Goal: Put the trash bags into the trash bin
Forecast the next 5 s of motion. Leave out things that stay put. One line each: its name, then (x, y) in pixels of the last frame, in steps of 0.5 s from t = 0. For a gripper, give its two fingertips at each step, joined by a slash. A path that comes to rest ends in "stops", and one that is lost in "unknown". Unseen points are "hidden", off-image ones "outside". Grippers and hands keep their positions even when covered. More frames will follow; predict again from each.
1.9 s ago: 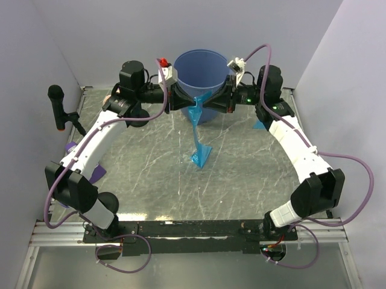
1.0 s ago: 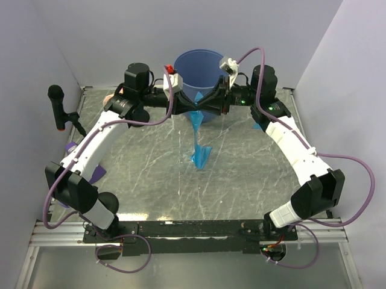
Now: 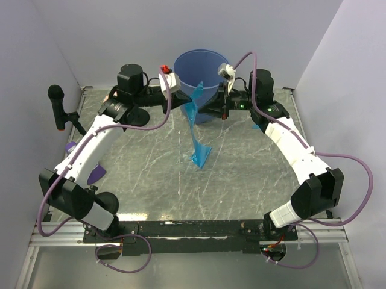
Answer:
robot's left gripper: (193, 100)/(193, 100) (197, 108)/(197, 108) (198, 108)/(198, 108) (195, 106)/(195, 106) stops

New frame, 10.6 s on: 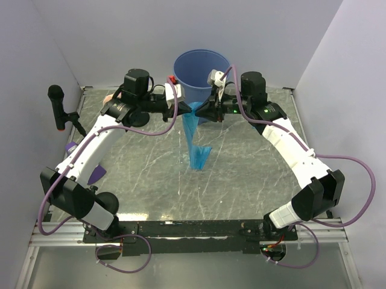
robot's left gripper: (192, 111)/(192, 111) (192, 111)/(192, 111) (193, 111)/(193, 111) (193, 112)/(193, 112) (193, 112)/(193, 112) (192, 110)/(192, 110) (192, 108)/(192, 108) (191, 113)/(191, 113) (190, 111)/(190, 111) (187, 115)/(188, 122) (192, 111)/(193, 117)
robot's right gripper: (195, 114)/(196, 111) (193, 116)/(194, 111) (192, 112)/(192, 112) (199, 110)/(200, 107) (194, 113)/(195, 108) (195, 107)/(195, 107) (197, 110)/(197, 110) (198, 108)/(198, 108) (199, 118)/(199, 118) (200, 110)/(200, 110) (200, 107)/(200, 107)

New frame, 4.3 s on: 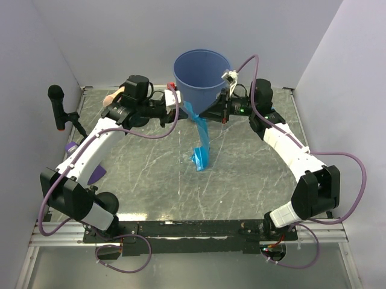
robot's left gripper: (188, 117)/(188, 117) (190, 113)/(191, 120) (194, 114)/(194, 114) (193, 116)/(193, 116) (194, 116)/(194, 116) (193, 115)/(193, 115) (193, 117)/(193, 117) (192, 118)/(192, 118) (193, 115)/(193, 115) (194, 115)/(194, 118) (196, 115)/(196, 116)
robot's right gripper: (200, 114)/(200, 114) (200, 107)/(200, 107) (199, 109)/(199, 109) (197, 115)/(198, 112) (192, 117)/(193, 114) (193, 115)/(193, 114) (194, 114)/(195, 113) (195, 112)/(195, 112) stops

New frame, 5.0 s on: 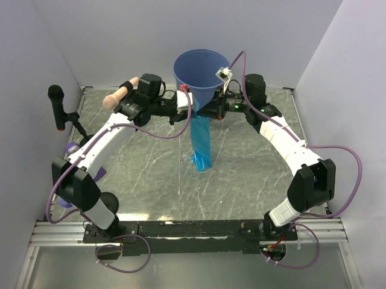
robot's left gripper: (196, 115)/(196, 116) (197, 116)/(197, 116) (195, 116)/(195, 116) (194, 119)/(194, 119) (195, 118)/(195, 118) (195, 117)/(195, 117) (194, 117)/(194, 117) (192, 112)/(192, 116) (191, 108)/(194, 113) (194, 110)/(197, 112) (201, 114)/(203, 115)
robot's right gripper: (198, 112)/(198, 112) (202, 115)/(202, 115) (203, 116)/(206, 113) (199, 122)/(202, 115) (198, 118)/(200, 111) (197, 118)/(198, 115) (198, 115)/(198, 115) (204, 119)/(204, 119) stops

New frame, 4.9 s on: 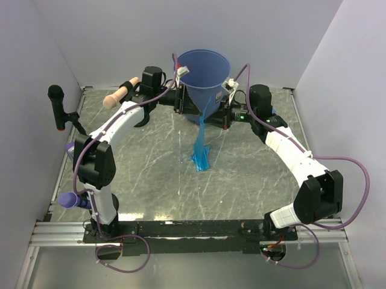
robot's left gripper: (200, 113)/(202, 114) (203, 117)/(203, 117) (202, 117)/(202, 117) (198, 116)/(201, 117) (208, 124)/(209, 126) (208, 121)/(208, 121) (201, 117)/(201, 117) (194, 117)/(194, 117) (191, 115)/(191, 115) stops
robot's right gripper: (204, 120)/(204, 120) (203, 121)/(203, 121) (206, 124)/(206, 124) (211, 125)/(211, 125) (211, 124)/(211, 124) (211, 124)/(211, 124) (219, 123)/(219, 123) (228, 123)/(228, 123) (212, 129)/(222, 119) (192, 118)/(203, 115) (191, 116)/(195, 114)

